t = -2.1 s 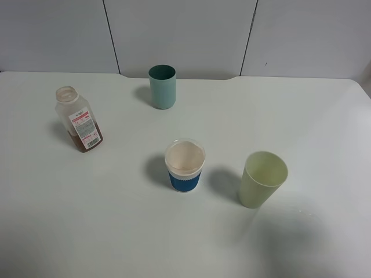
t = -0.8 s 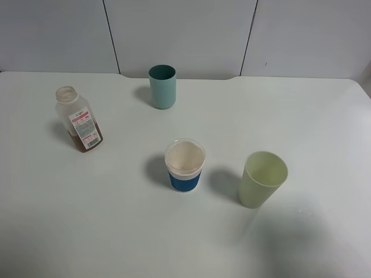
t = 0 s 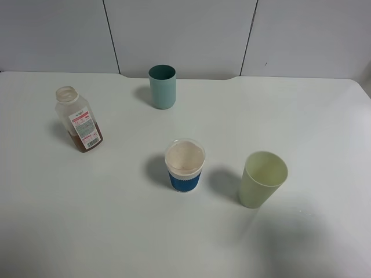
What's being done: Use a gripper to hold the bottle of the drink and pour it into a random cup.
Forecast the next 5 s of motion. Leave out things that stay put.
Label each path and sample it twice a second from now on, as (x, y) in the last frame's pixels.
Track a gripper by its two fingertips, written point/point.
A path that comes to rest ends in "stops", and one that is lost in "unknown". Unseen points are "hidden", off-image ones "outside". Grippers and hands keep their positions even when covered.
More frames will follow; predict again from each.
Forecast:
robot gripper: outside outside outside outside outside outside (40, 158)/(10, 133) (67, 159)/(36, 133) (87, 155)/(58, 128) (89, 138)/(62, 112) (94, 133)/(65, 109)

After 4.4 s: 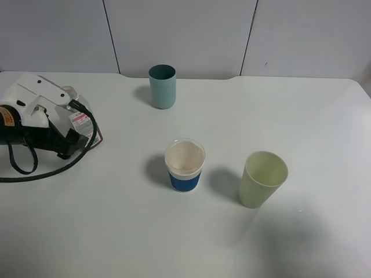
clear plastic bottle of brown drink: (79, 120) (79, 120) (79, 120) (79, 120) (79, 120) (79, 120) (79, 120) (78, 118) (69, 109) (51, 87) (40, 85)
robot gripper: (88, 139)/(62, 112) (94, 134)/(65, 109) (99, 129)/(68, 106) (105, 124)/(71, 103) (103, 122)/(65, 103) (104, 133)/(66, 113) (103, 134)/(68, 115) (93, 126)/(71, 116) (85, 116)/(63, 107) (68, 95)/(44, 87) (58, 92)/(32, 87)

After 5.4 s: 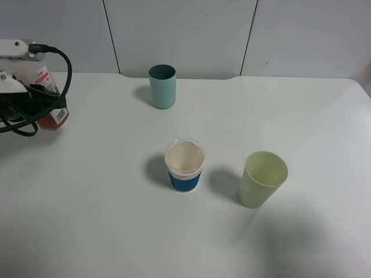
clear plastic bottle of brown drink: (42, 89) (66, 74) (73, 66) (78, 65) (81, 70) (88, 78) (100, 74) (108, 64) (114, 57) (117, 56) (120, 51)
robot gripper: (60, 94)/(32, 92) (83, 77)/(55, 78) (89, 67)/(61, 69) (93, 68)/(65, 66) (96, 75)/(69, 69) (102, 86)/(76, 73) (111, 83)/(88, 67) (119, 73)/(98, 56) (123, 67)/(104, 49) (126, 66)/(108, 47) (127, 62)/(112, 41)

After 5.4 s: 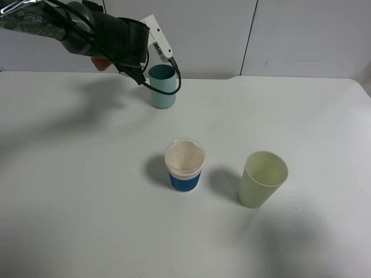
clear plastic bottle of brown drink: (122, 46) (123, 45) (123, 43) (123, 41) (123, 39) (122, 37) (120, 38) stops
robot gripper: (128, 59)/(115, 37) (127, 58)/(117, 34) (126, 57)/(118, 32) (125, 55)/(119, 30) (123, 52)/(120, 27) (122, 51)/(121, 25) (120, 52)/(119, 26) stops

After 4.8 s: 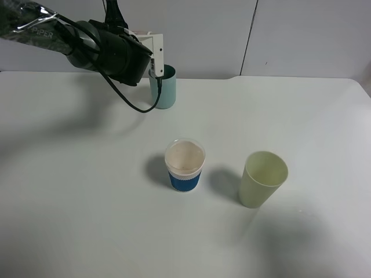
robot gripper: (118, 54)/(119, 28) (118, 54)/(119, 28) (118, 54)/(119, 28) (118, 53)/(119, 27) (118, 53)/(120, 27) (118, 52)/(121, 26) (118, 51)/(121, 25) (118, 51)/(121, 25) (118, 50)/(122, 24) stops

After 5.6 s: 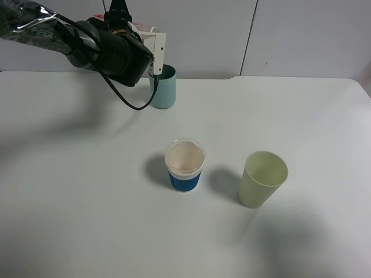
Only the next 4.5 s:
clear plastic bottle of brown drink: (121, 32) (121, 34) (121, 35) (121, 32) (121, 31) (120, 36) (121, 23) (114, 11) (98, 13) (86, 14)
robot gripper: (118, 46)/(123, 20) (117, 47)/(123, 22) (116, 48)/(124, 22) (115, 45)/(124, 20) (115, 44)/(125, 19) (116, 49)/(122, 24) (127, 34)/(115, 13) (126, 18)/(102, 6) (112, 15)/(85, 12) (100, 13)/(71, 17)

